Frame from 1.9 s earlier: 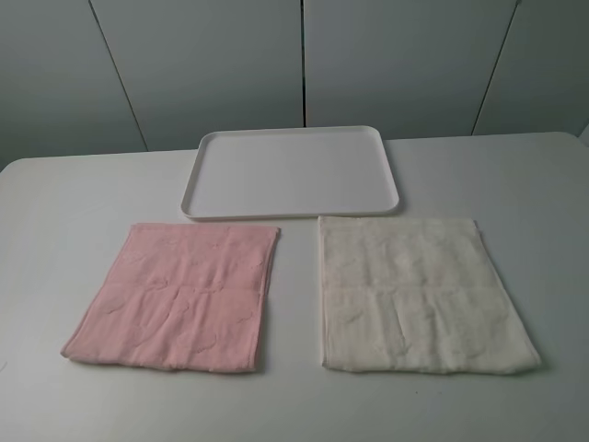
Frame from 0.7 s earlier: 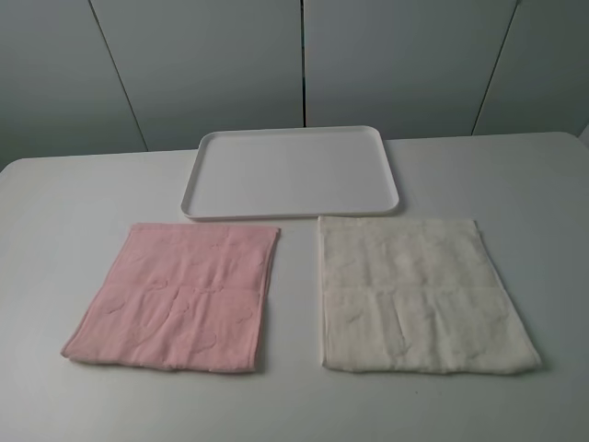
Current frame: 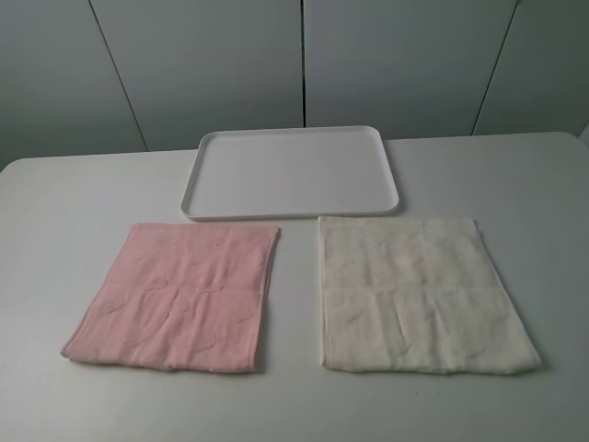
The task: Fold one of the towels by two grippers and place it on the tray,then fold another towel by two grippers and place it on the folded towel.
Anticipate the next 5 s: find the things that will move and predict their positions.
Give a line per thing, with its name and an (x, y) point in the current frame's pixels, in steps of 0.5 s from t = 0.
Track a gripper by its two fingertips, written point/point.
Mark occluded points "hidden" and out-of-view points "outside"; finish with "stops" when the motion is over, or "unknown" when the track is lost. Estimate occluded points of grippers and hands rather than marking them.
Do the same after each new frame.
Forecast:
left gripper: outside outside outside outside outside outside (285, 272)/(278, 274) (307, 322)/(302, 316) (330, 372)/(326, 358) (331, 387)/(327, 354) (331, 390)/(327, 352)
right gripper: outside outside outside outside outside outside (501, 176)/(509, 189) (511, 210)/(520, 223) (520, 244)/(531, 257) (548, 284)/(560, 295) (575, 322)/(568, 348)

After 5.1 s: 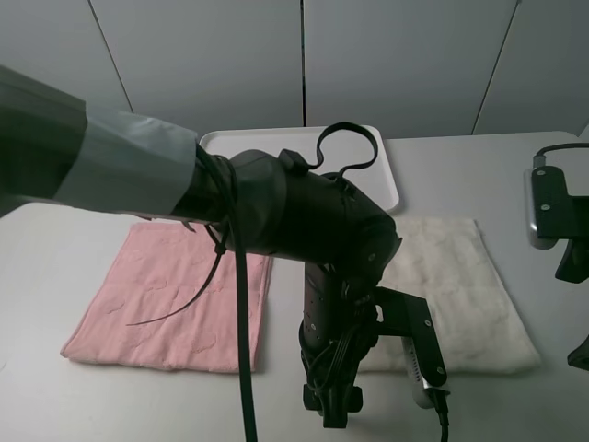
left gripper: (331, 390)/(327, 352) (331, 390)/(327, 352) (331, 390)/(327, 352) (330, 390)/(327, 352) (330, 390)/(327, 352) (330, 390)/(326, 351) (329, 387)/(325, 349) (331, 384)/(327, 347) (332, 381)/(328, 345) (334, 375)/(330, 346) (335, 368)/(332, 349)
right gripper: (582, 331)/(568, 362) (580, 347)/(557, 404) (569, 360)/(555, 417) (550, 366)/(543, 421) (549, 366)/(543, 421) (540, 360)/(536, 413) (528, 350)/(526, 396) (519, 347)/(519, 379) (510, 344)/(512, 362) (507, 343)/(509, 355) (507, 344)/(509, 355)

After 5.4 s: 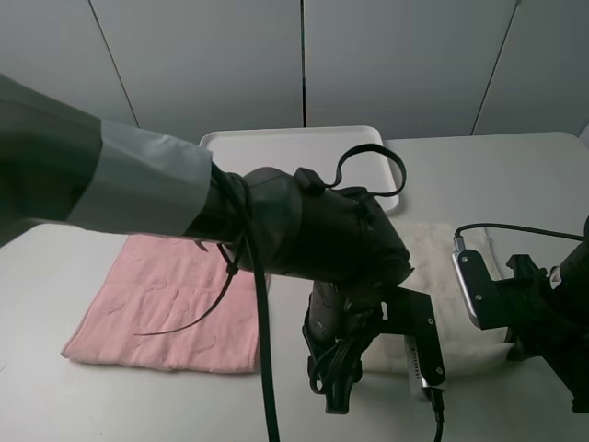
cream towel: (418, 298) (419, 299) (422, 301) (423, 285) (419, 265) (419, 256) (420, 252) (422, 258) stops
left gripper: (336, 363)/(333, 352) (337, 361)/(335, 355) (337, 355)/(335, 350) (337, 302)/(334, 298) (342, 252)/(338, 249) (341, 227)/(337, 225) (343, 224)/(338, 222) (343, 224)/(337, 220) (351, 237)/(318, 215) (349, 239)/(300, 220) (343, 256)/(291, 243)
right gripper: (507, 344)/(509, 355) (505, 344)/(507, 356) (505, 352)/(505, 365) (505, 328)/(503, 338) (497, 279)/(497, 286) (493, 248)/(494, 254) (489, 240)/(490, 246) (490, 231)/(495, 237) (480, 247)/(525, 241) (491, 235)/(571, 229) (486, 257)/(565, 250)

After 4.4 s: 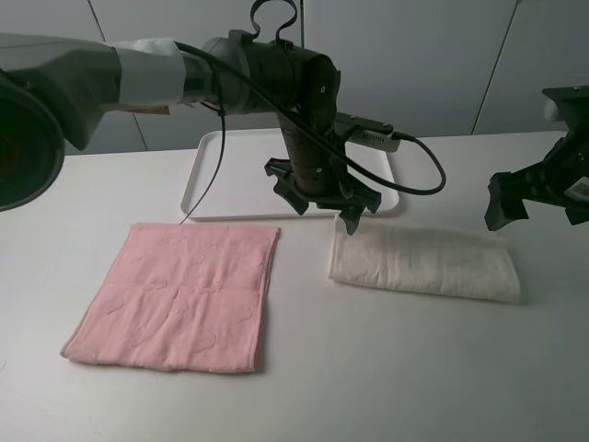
cream towel: (423, 260) (423, 260) (423, 260) (423, 260) (423, 260) (422, 261) (421, 260) (420, 260) (418, 259) (416, 257) (413, 252)
left gripper: (351, 234)/(302, 214) (343, 256)/(291, 242) (343, 258)/(292, 244) (343, 260)/(292, 245) stops
right gripper: (491, 230)/(572, 224) (487, 255)/(566, 248) (485, 262)/(561, 258) (483, 268)/(557, 268) (481, 276)/(553, 278) (478, 279)/(549, 283) (480, 278)/(536, 283) (475, 276)/(514, 276) (472, 275)/(498, 271) (473, 270)/(490, 262) (464, 248)/(482, 240)

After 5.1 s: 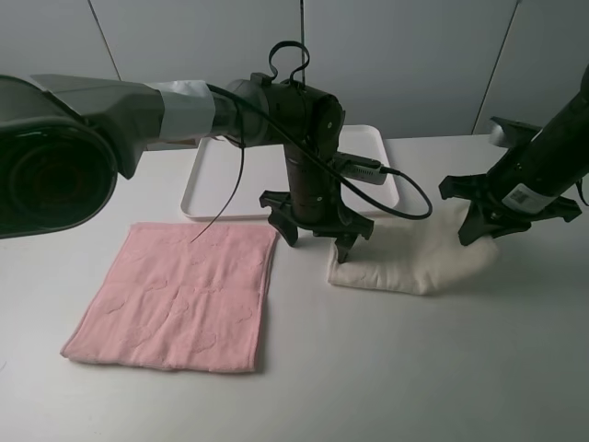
cream towel: (412, 251) (390, 251) (366, 251) (363, 251) (358, 251) stops
left gripper: (341, 263)/(293, 246) (336, 263)/(288, 247) (325, 261)/(277, 246) (325, 261)/(277, 246) (325, 254)/(277, 242) (326, 210)/(278, 203) (325, 183)/(278, 179) (312, 160)/(266, 161) (286, 171)/(242, 166) (256, 192)/(214, 178) (232, 209)/(190, 191)
right gripper: (463, 244)/(480, 237) (423, 227)/(441, 222) (387, 234)/(405, 236) (375, 236)/(392, 240) (362, 241)/(379, 245) (361, 238)/(378, 243) (337, 224)/(358, 245) (344, 193)/(374, 221) (357, 201)/(392, 225) (365, 222)/(401, 241) (369, 233)/(405, 248)

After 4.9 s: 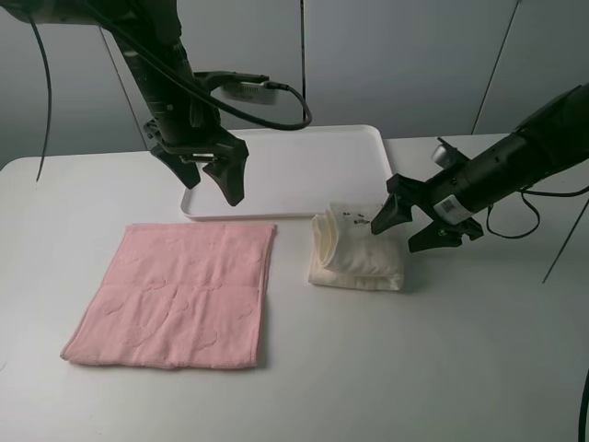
cream towel: (356, 250) (356, 250) (353, 254) (352, 255) (334, 180) (284, 115) (272, 136) (281, 163) (289, 167) stops
left gripper: (234, 205)/(191, 188) (228, 219)/(186, 200) (225, 210)/(183, 191) (222, 209)/(179, 190) (206, 173)/(162, 152) (202, 165)/(157, 143) (203, 162)/(157, 140) (206, 161)/(160, 141) (204, 164)/(158, 143) (195, 150)/(148, 128) (155, 141)/(109, 118)
right gripper: (372, 231)/(409, 248) (360, 241)/(395, 249) (366, 251)/(386, 253) (369, 256)/(383, 255) (347, 169)/(363, 169) (301, 103)/(317, 106) (287, 127)/(301, 130) (295, 159)/(308, 160) (291, 155)/(325, 170) (346, 105)/(396, 105) (402, 95)/(463, 80)

